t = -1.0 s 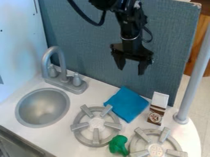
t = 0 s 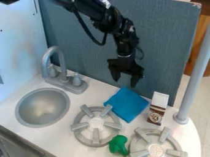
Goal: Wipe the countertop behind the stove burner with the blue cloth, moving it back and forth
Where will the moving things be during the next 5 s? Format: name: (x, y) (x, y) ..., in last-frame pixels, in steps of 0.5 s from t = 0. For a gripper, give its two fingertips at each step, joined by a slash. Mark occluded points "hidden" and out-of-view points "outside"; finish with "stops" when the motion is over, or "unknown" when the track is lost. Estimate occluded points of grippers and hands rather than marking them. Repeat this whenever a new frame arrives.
blue cloth: (127, 104) (127, 104) (127, 104) (122, 102) (101, 93) (100, 92) (109, 96) (118, 99) (127, 103) (134, 107) (133, 105)
black robot gripper: (116, 81)/(133, 88) (117, 89)/(132, 96) (117, 97)/(132, 104) (112, 101)/(127, 107) (90, 93)/(106, 97) (87, 92)/(102, 96) (97, 95)/(112, 99) (106, 98)/(121, 103) (115, 102)/(130, 107) (122, 105)/(138, 110) (120, 104)/(136, 109)

